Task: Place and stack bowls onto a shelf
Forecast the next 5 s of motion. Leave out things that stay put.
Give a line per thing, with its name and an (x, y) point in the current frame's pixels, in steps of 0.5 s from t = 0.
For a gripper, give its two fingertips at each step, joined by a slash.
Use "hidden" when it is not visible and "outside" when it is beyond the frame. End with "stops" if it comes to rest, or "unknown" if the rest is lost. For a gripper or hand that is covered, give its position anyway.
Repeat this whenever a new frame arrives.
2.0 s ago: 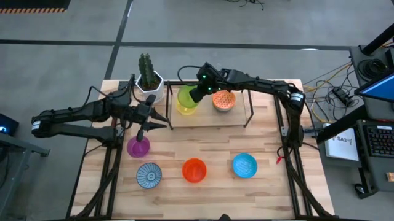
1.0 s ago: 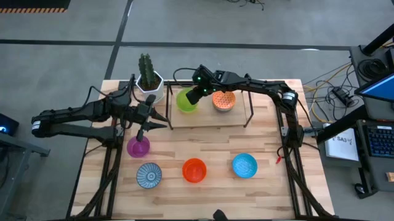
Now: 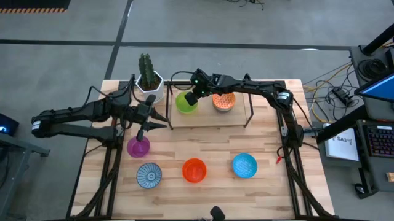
light blue bowl: (244, 166) (244, 166) (244, 166) (244, 166) (244, 166) (244, 166) (244, 166) (244, 166) (244, 165) (243, 163) (233, 157)
robot's right gripper: (194, 91)/(194, 91) (193, 91)/(193, 91) (191, 118)/(191, 118) (212, 150)/(214, 147) (224, 165)/(232, 160) (229, 171)/(236, 167) (230, 173)/(236, 169) (230, 173)/(235, 170) (231, 173)/(236, 169) (233, 171)/(233, 171) (224, 166)/(224, 165)

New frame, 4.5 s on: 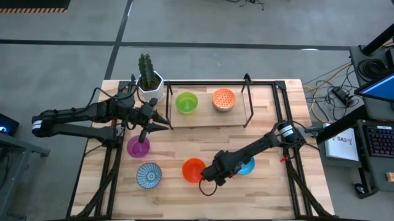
light blue bowl: (243, 163) (233, 157) (220, 122) (222, 113) (225, 104) (226, 97) stops
robot's right gripper: (233, 171)/(233, 171) (224, 166)/(224, 165) (213, 131)/(213, 131) (217, 101)/(218, 101) (221, 106)/(221, 105) (222, 106)/(222, 106) (220, 107)/(222, 104) (211, 95)/(213, 92) (208, 92)/(208, 92) (209, 95)/(209, 95) (216, 96)/(216, 96)

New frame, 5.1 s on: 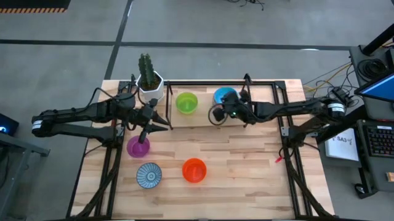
robot's left gripper: (169, 125)/(168, 129) (169, 125)/(168, 129) (169, 125)/(168, 129) (173, 125)/(172, 129) (200, 119)/(200, 122) (214, 104)/(214, 104) (216, 103)/(216, 103) (215, 99)/(215, 99) (215, 100)/(215, 100) (215, 99)/(215, 99) (210, 95)/(210, 95)
robot's right gripper: (220, 98)/(220, 98) (224, 99)/(224, 99) (223, 100)/(223, 100) (223, 102)/(223, 102) (225, 108)/(225, 108) (231, 104)/(231, 104) (233, 104)/(233, 104) (233, 104)/(233, 104) (233, 104)/(233, 104) (234, 100)/(234, 100) (231, 88)/(231, 88)

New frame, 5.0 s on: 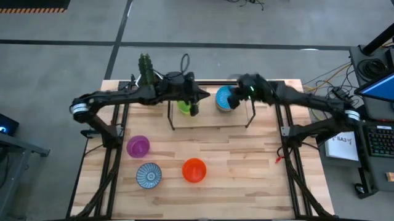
purple plastic bowl: (138, 146) (138, 146) (138, 146) (138, 146) (138, 146) (138, 146) (138, 146) (138, 146) (138, 146) (144, 145) (161, 143)
robot's left gripper: (210, 95)/(210, 95) (193, 93)/(193, 93) (187, 93)/(187, 93) (188, 94)/(188, 94) (188, 94)/(188, 94) (185, 113)/(185, 113) (162, 149)/(162, 149) (145, 147)/(145, 148) (147, 147)/(150, 150) (149, 148)/(150, 149) (155, 152)/(155, 152)
robot's right gripper: (231, 88)/(231, 88) (234, 82)/(234, 82) (233, 84)/(233, 84) (232, 86)/(232, 86) (231, 87)/(231, 87) (226, 96)/(226, 96) (213, 134)/(213, 134) (211, 141)/(211, 141) stops

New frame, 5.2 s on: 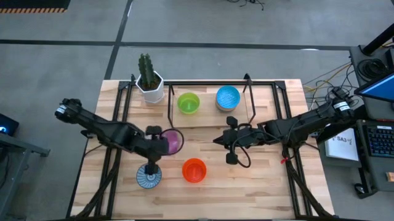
purple plastic bowl: (167, 142) (185, 110) (186, 105) (186, 101) (187, 98) (188, 102) stops
robot's left gripper: (165, 154)/(165, 154) (184, 122)/(184, 122) (189, 108)/(189, 108) (189, 107)/(189, 107) (190, 108)/(190, 108) (190, 106)/(190, 110) (185, 113)/(186, 120) (172, 127)/(172, 134) (165, 123)/(165, 130) stops
robot's right gripper: (213, 141)/(213, 141) (215, 143)/(215, 143) (215, 144)/(215, 144) (216, 144)/(216, 144) (216, 144)/(216, 144) (216, 144)/(216, 144) (213, 147)/(213, 147) (202, 149)/(203, 147) (197, 159)/(198, 152) (197, 162)/(198, 157) (197, 155)/(197, 155)

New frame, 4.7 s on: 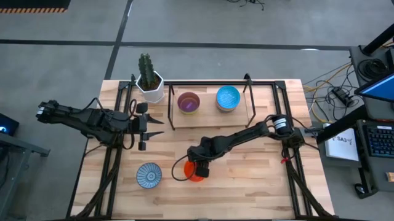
red-orange plastic bowl: (196, 169) (198, 169) (198, 169) (198, 169) (196, 163) (188, 129) (188, 96) (188, 99) stops
robot's left gripper: (164, 124)/(164, 131) (165, 124)/(165, 131) (165, 124)/(165, 132) (165, 124)/(165, 132) (165, 124)/(165, 132) (165, 124)/(165, 131) (165, 124)/(165, 131) (165, 124)/(165, 131) (165, 124)/(165, 131) (165, 124)/(165, 131) (166, 132)/(165, 138)
robot's right gripper: (198, 162)/(199, 158) (195, 138)/(195, 138) (192, 143)/(192, 141) (194, 162)/(195, 156) (195, 157)/(195, 157) (191, 115)/(191, 115) (193, 90)/(193, 90) (192, 91)/(193, 90) (190, 89)/(193, 86) (196, 90)/(196, 90) (191, 106)/(191, 105)

